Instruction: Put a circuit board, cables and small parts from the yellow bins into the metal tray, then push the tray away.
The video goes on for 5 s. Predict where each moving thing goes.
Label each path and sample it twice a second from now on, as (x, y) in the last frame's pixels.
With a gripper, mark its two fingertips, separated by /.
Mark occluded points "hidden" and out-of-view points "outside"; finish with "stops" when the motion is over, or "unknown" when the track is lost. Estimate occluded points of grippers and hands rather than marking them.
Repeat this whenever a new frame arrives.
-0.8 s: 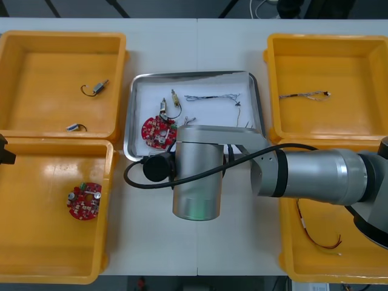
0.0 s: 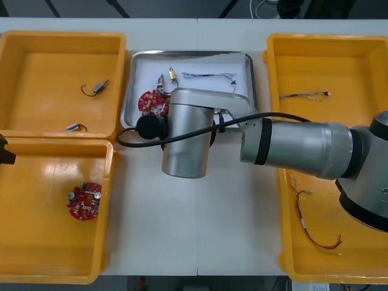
metal tray: (189, 91) (192, 78) (192, 74) (193, 69) stops
robot's right gripper: (191, 132)/(191, 127) (192, 120)/(193, 116) (192, 115)/(192, 111) (193, 113)/(194, 99) (185, 115)/(189, 96) (200, 129)/(207, 109) (236, 113)/(251, 96) (292, 106)/(313, 97) (341, 128)/(364, 124) (362, 158)/(387, 156) (363, 178)/(387, 178)

